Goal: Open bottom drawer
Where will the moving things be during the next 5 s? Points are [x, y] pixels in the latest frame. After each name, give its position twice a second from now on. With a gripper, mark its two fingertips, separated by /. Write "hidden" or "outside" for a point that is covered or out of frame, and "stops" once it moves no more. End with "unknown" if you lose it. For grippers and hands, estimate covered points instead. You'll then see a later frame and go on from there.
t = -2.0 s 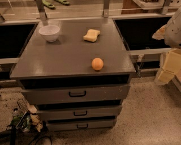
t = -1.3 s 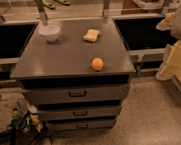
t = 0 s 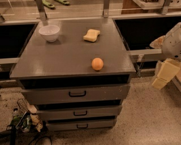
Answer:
robot gripper with yellow fingers: [150, 45]/[155, 87] [146, 57]/[147, 78] [145, 67]/[145, 69] [140, 80]/[141, 83] [134, 92]/[135, 95] [129, 106]/[130, 108] [127, 111]/[127, 113] [122, 119]/[122, 122] [115, 129]/[115, 131] [113, 129]/[113, 131] [111, 127]/[111, 129]

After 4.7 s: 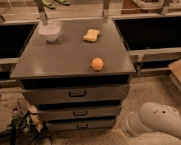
robot gripper with yellow fingers: [113, 129]/[113, 131] [110, 126]/[110, 128] [108, 124]/[108, 126] [106, 129]/[106, 131] [104, 134]/[104, 135] [102, 136]/[102, 138] [101, 136]/[100, 137] [99, 135]/[99, 137] [97, 133]/[96, 134] stops

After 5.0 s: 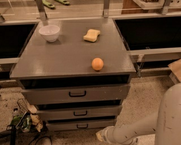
robot gripper with yellow fingers: [97, 133]/[96, 134] [103, 129]/[90, 140] [105, 127]/[87, 142] [104, 122]/[85, 139] [102, 120]/[84, 138] [101, 120]/[82, 137] [100, 121]/[82, 138] [99, 123]/[81, 140] [98, 123]/[80, 138] [96, 121]/[79, 136] [95, 119]/[77, 134]

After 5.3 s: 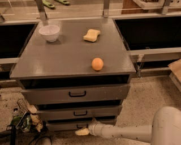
robot gripper with yellow fingers: [94, 118]/[76, 133] [94, 118]/[76, 133] [93, 118]/[75, 133] [92, 118]/[73, 132] [89, 118]/[71, 132] [90, 118]/[72, 129] [90, 117]/[72, 129] [88, 119]/[71, 129] [87, 119]/[70, 131] [86, 119]/[70, 132] [86, 120]/[70, 134]

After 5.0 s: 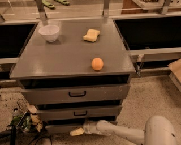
robot gripper with yellow fingers: [86, 120]/[70, 134] [86, 120]/[70, 134] [86, 120]/[70, 135] [86, 121]/[71, 136] [86, 122]/[71, 137] [86, 123]/[72, 139] [86, 126]/[75, 144] [87, 125]/[75, 143] [87, 125]/[74, 142] [88, 124]/[74, 141] [88, 123]/[73, 139]

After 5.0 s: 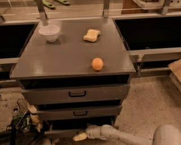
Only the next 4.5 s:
grey drawer with black handle: [81, 129] [81, 129] [81, 130] [81, 131] [81, 132] [81, 132] [81, 133] [81, 133] [81, 135] [81, 135]
robot gripper with yellow fingers: [88, 123]/[73, 139] [87, 124]/[73, 139] [87, 124]/[73, 141] [86, 126]/[73, 142] [86, 128]/[74, 144] [86, 130]/[75, 144] [86, 130]/[76, 144] [85, 132]/[78, 144] [86, 134]/[78, 144] [86, 136]/[79, 144]

